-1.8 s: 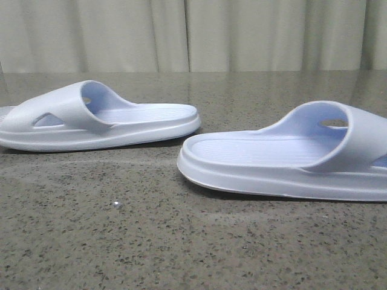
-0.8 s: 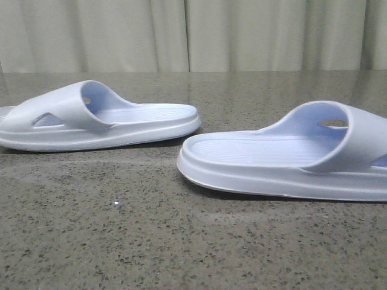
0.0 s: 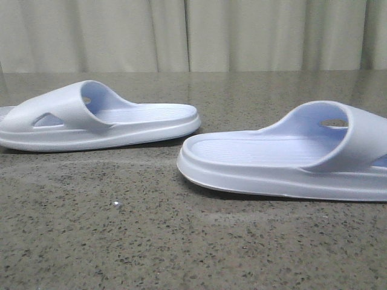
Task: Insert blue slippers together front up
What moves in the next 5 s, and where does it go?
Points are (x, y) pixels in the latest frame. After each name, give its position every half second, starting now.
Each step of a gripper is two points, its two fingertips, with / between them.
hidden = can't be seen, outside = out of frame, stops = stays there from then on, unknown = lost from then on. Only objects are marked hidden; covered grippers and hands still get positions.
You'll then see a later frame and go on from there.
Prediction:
light blue slipper: (96, 120) (96, 120) (96, 120) (96, 120) (96, 120) (96, 120) (96, 120) (96, 120) (96, 120) (95, 118) (89, 108)
light blue slipper: (294, 157) (294, 157) (294, 157) (294, 157) (294, 157) (293, 157) (290, 157) (282, 156) (281, 154) (280, 145) (277, 107)

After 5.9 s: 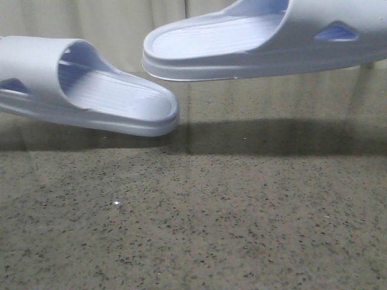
light blue slipper: (80, 89) (96, 37) (92, 45) (87, 53) (85, 58) (89, 74) (102, 109) (103, 112) (105, 114) stops
light blue slipper: (271, 39) (255, 23) (219, 39) (183, 54) (172, 66) (178, 75) (182, 82) (180, 83) stops
right gripper: outside (368, 12)/(380, 25) (316, 36)/(328, 49) (264, 60)/(277, 72) (293, 50)/(303, 64) (346, 25)/(352, 42) (354, 11)/(359, 28) outside outside outside outside

